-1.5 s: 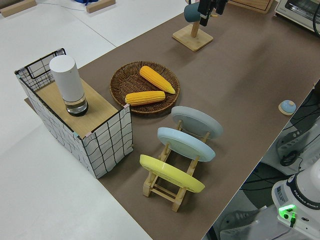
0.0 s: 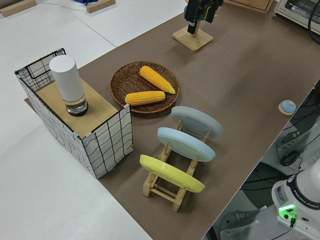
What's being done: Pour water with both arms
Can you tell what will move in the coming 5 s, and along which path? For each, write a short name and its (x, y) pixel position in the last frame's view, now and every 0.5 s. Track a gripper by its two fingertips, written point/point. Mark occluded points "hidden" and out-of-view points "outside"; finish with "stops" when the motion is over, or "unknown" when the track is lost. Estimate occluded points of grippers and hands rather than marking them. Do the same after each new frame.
robot's left gripper: (207, 23)/(190, 34) (188, 41)/(167, 53) (165, 56)/(142, 70) (144, 71)/(119, 88) (122, 81)/(95, 101) (106, 85)/(79, 105) (94, 85)/(66, 103) (87, 84)/(60, 101) (84, 82)/(57, 98) (83, 83)/(56, 100) (78, 84)/(60, 96)
robot's right gripper: outside outside outside outside outside outside outside outside/(215, 0) outside stops

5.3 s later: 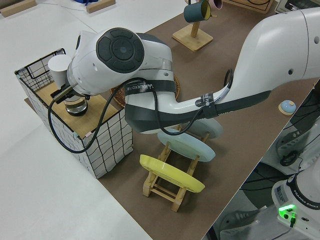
white and clear water bottle: (69, 86) (69, 86) (69, 85) (68, 83) (68, 79) (70, 69) (73, 58) (77, 51) (82, 45) (87, 39) (113, 34)
robot's left gripper: (77, 84)/(60, 96) (77, 84)/(60, 96) (77, 84)/(60, 96) (77, 83)/(59, 94) (76, 79)/(58, 90) (75, 69)/(57, 81) (82, 57)/(63, 69) (88, 50)/(68, 62) (89, 48)/(69, 60) (95, 40)/(75, 52) (120, 33)/(103, 45)

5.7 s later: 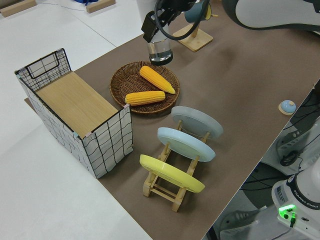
white and clear water bottle: (155, 26) (176, 39) (197, 51) (217, 63) (222, 69) (224, 71) (225, 71) (225, 71) (228, 69) (231, 66) (233, 64)
pink mug: hidden hidden hidden (220, 38) (214, 54) (213, 63) (212, 70) (212, 77) stops
robot's left gripper: (163, 28)/(149, 39) (193, 44)/(181, 55) (210, 56)/(199, 66) (221, 65)/(210, 74) (226, 72)/(216, 81) (228, 73)/(218, 82) (228, 73)/(218, 82) (229, 73)/(218, 82) (231, 71)/(220, 80) (234, 69)/(223, 78) (236, 66)/(225, 74)
robot's right gripper: outside (250, 4)/(249, 4) (239, 16)/(238, 16) (227, 43)/(227, 42) (223, 56)/(222, 56) (220, 68)/(220, 68) (219, 76)/(218, 76) (223, 74)/(213, 73) (227, 71)/(212, 68) (233, 53)/(219, 54) (238, 31)/(229, 38)

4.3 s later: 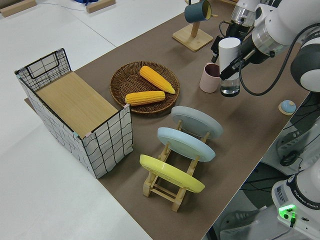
white and clear water bottle: (230, 67) (232, 65) (234, 63) (235, 63) (234, 68) (233, 72) (233, 75) (233, 78) (233, 80) stops
robot's left gripper: (233, 69)/(222, 78) (234, 68)/(223, 77) (237, 64)/(227, 72) (239, 65)/(228, 73) (238, 69)/(228, 76) (236, 73)/(227, 81) (237, 75)/(227, 82) (236, 79)/(226, 85) (237, 80)/(227, 87) (235, 80)/(225, 87) (238, 82)/(228, 89)
robot's right gripper: (229, 64)/(213, 62) (235, 41)/(224, 46) (242, 16)/(237, 25) outside/(249, 4) outside outside outside outside stops

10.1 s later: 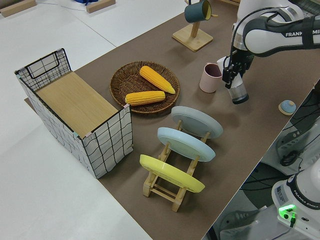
white and clear water bottle: (233, 80) (221, 75) (203, 60) (182, 40) (158, 28) (124, 42) (91, 55) (68, 67) (67, 77) (67, 83) (67, 83)
robot's left gripper: (238, 81)/(228, 88) (229, 78)/(221, 86) (211, 67)/(202, 74) (189, 37)/(180, 45) (155, 27)/(143, 36) (113, 26)/(98, 35) (85, 52)/(67, 64) (76, 68)/(58, 80) (75, 77)/(58, 89) (75, 82)/(58, 94) (79, 79)/(54, 96)

